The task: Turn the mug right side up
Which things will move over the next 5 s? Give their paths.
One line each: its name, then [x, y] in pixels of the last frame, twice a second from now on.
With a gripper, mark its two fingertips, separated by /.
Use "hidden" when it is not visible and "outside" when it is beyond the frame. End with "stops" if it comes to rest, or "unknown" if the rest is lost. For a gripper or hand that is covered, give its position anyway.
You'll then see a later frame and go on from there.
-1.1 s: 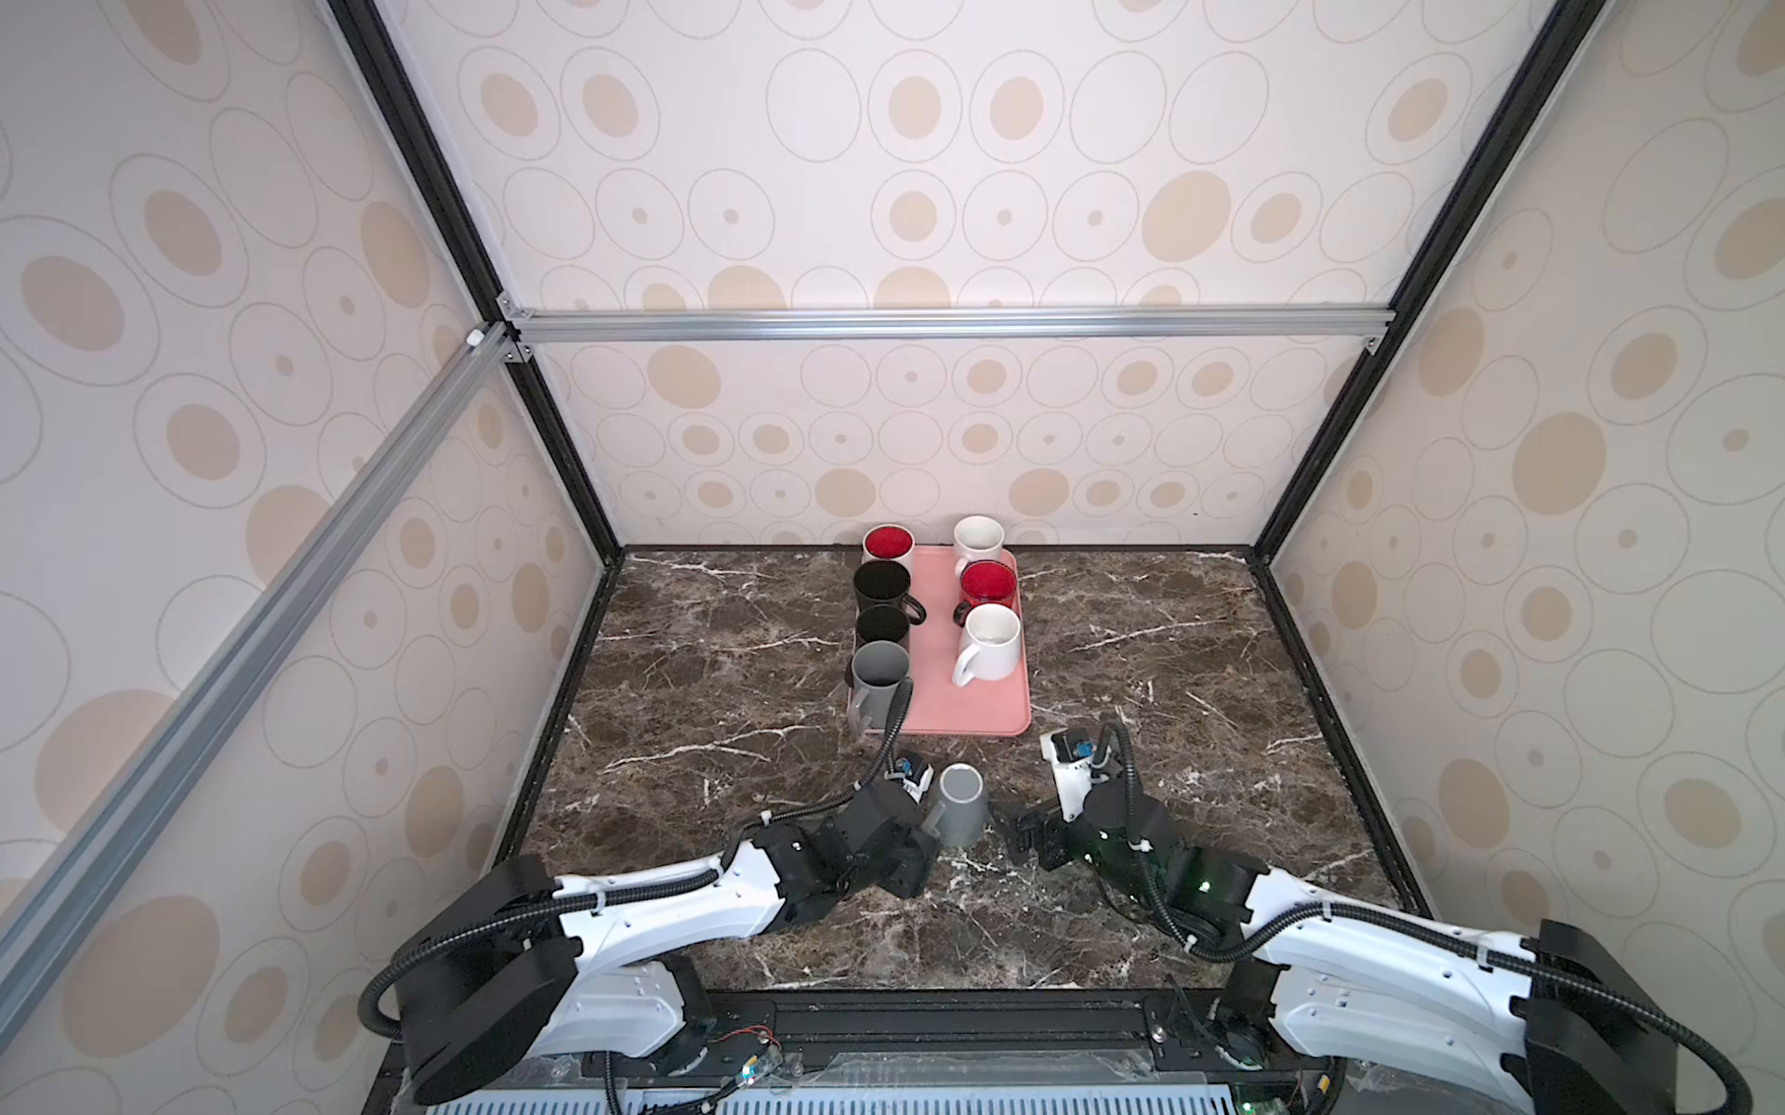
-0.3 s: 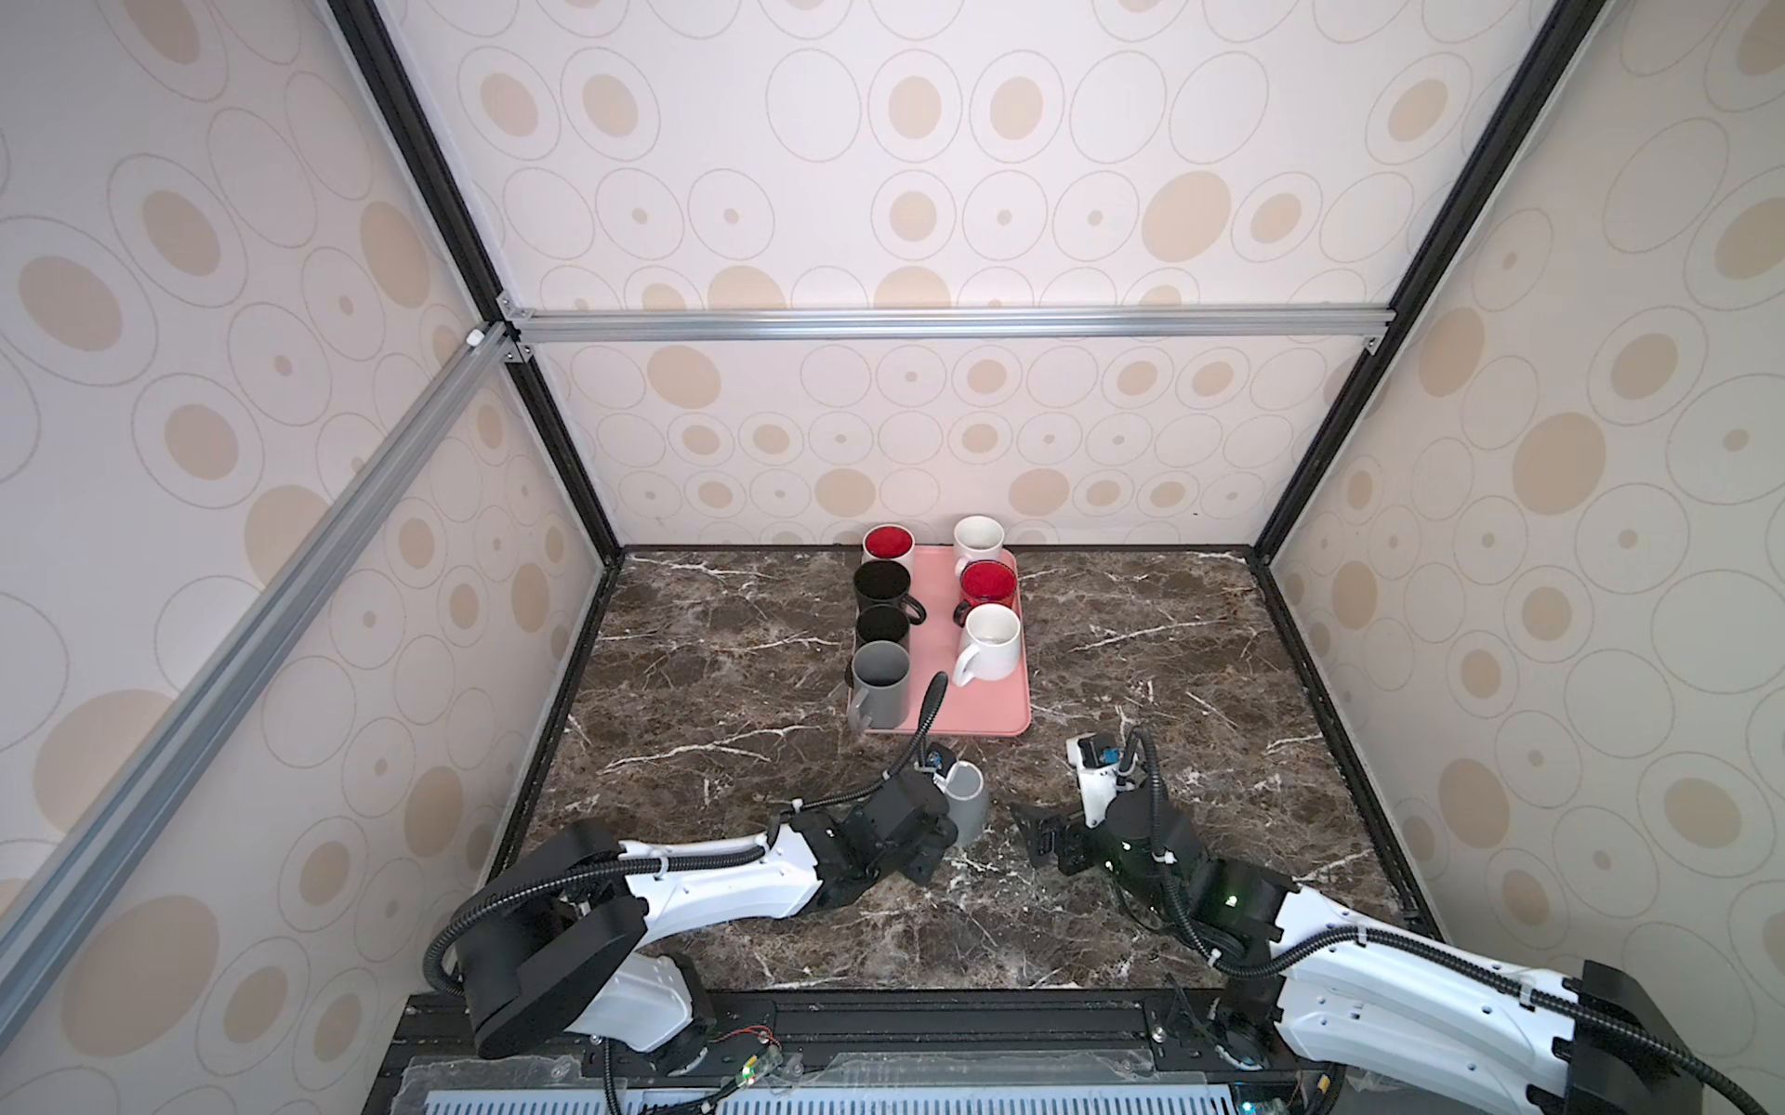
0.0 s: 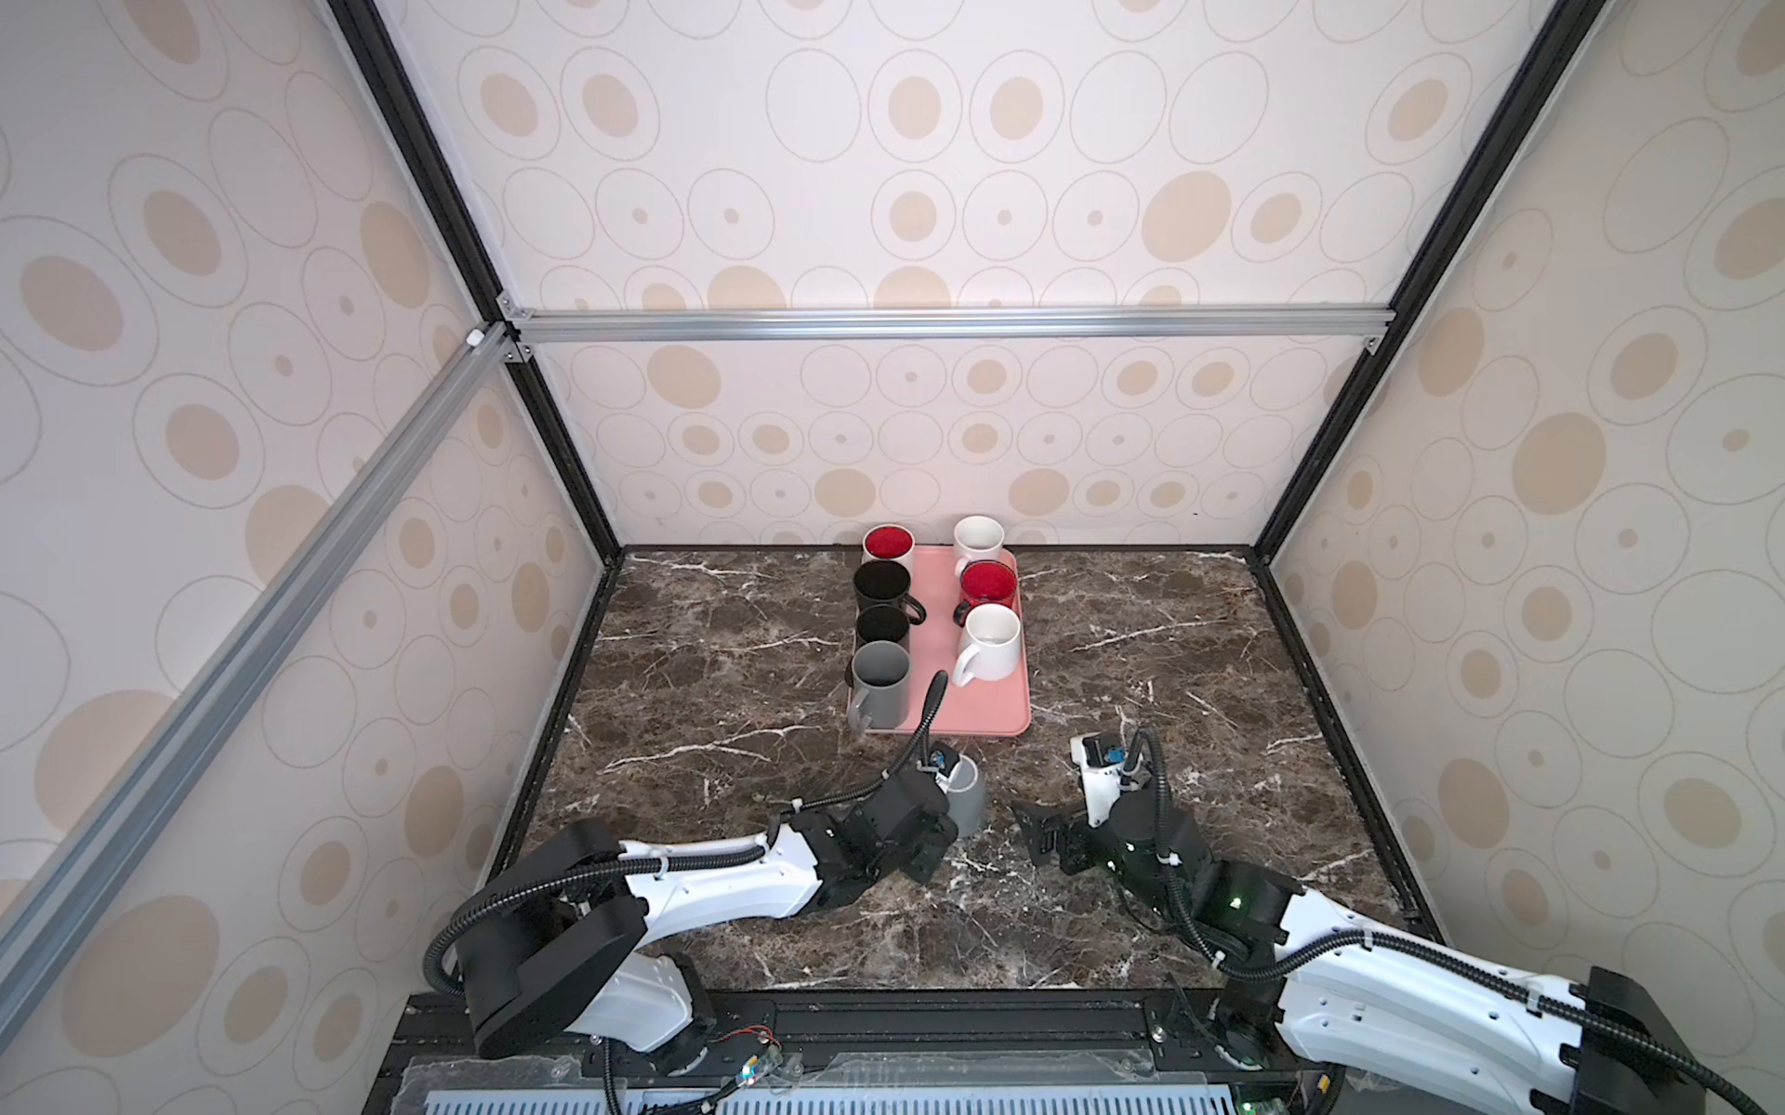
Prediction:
light grey mug: [959, 797] [951, 735] [941, 663] [947, 634] [960, 634] [965, 649] [970, 668] [991, 693] [1006, 696] stops
robot's left gripper: [937, 818]/[944, 822] [940, 806]/[946, 809] [914, 690]/[921, 692] [926, 671]/[930, 674] [940, 675]/[943, 679] [951, 682]/[953, 686] [895, 664]/[924, 692] [835, 673]/[885, 691] [824, 676]/[877, 693] [820, 679]/[873, 696] [809, 663]/[871, 668]
robot's right gripper: [1015, 801]/[1076, 781] [1009, 801]/[1066, 778] [990, 781]/[1029, 752] [962, 732]/[974, 701] [961, 720]/[962, 691] [969, 702]/[969, 698] [986, 712]/[990, 708] [1021, 732]/[1026, 728] [1024, 714]/[1030, 710] [1015, 722]/[1038, 705] [1023, 691]/[1086, 666]

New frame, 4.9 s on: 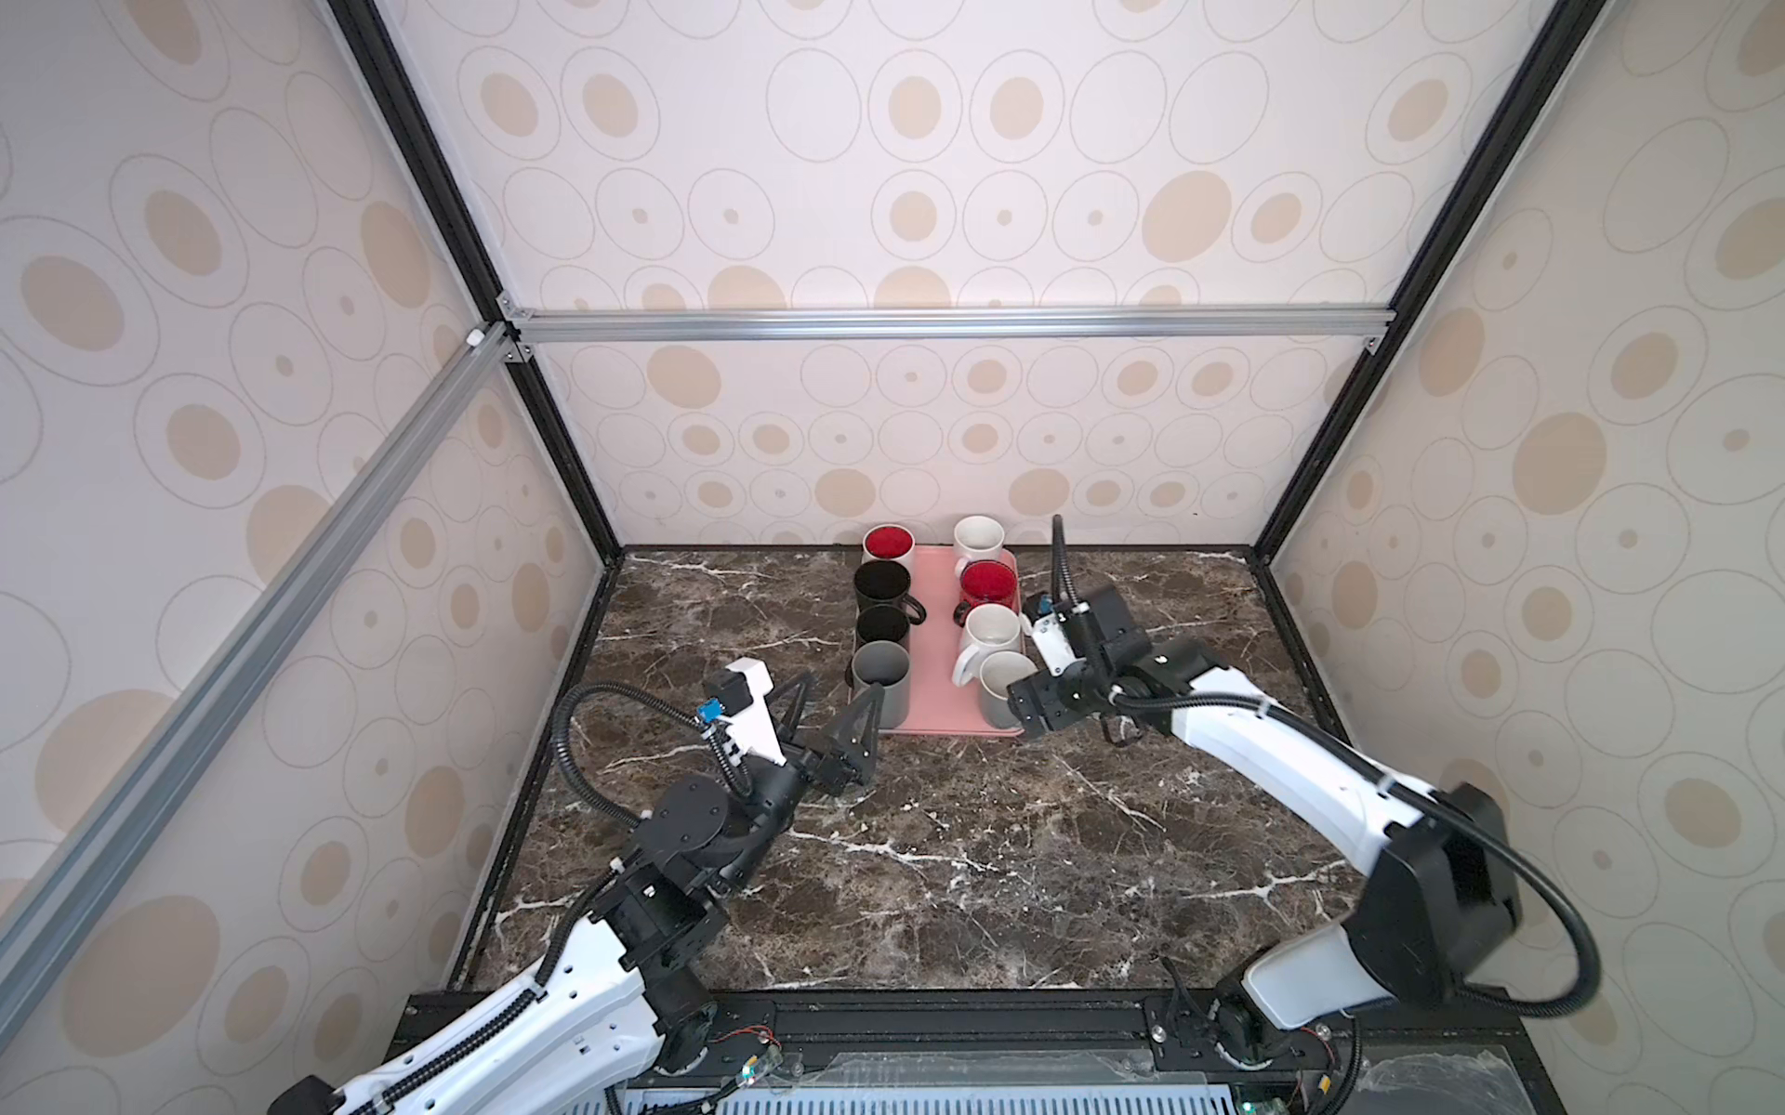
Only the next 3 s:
robot's left gripper: [816, 676]/[875, 687] [753, 629]/[824, 615] [659, 688]/[727, 671] [672, 699]/[740, 690] stops
robot's right gripper: [1011, 705]/[1068, 677] [1067, 683]/[1140, 678] [1096, 672]/[1173, 677] [1154, 677]/[1232, 693] [1155, 709]/[1226, 717] [1145, 699]/[1213, 705] [1144, 699]/[1212, 705]

